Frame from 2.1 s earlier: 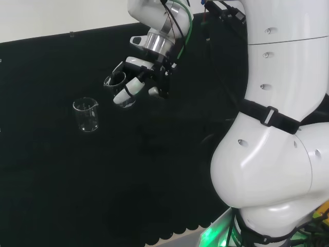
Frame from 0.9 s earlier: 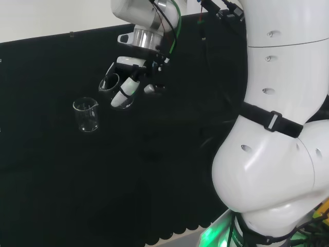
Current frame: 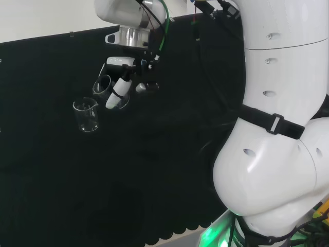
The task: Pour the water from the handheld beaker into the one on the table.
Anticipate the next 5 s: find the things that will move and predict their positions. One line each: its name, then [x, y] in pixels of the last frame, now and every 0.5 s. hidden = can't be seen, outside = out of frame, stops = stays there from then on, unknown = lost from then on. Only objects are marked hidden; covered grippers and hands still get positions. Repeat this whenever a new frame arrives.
clear glass beaker: [111, 92] [109, 91] [108, 90] [108, 91] [108, 91] [107, 90] [105, 90] stops

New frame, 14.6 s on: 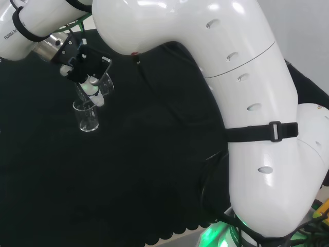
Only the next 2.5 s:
clear glass beaker: [95, 88] [95, 87] [96, 86] [97, 85] [102, 83] [105, 81]
robot's hand: [95, 96] [95, 97] [94, 97] [95, 94] [97, 92] [99, 90]

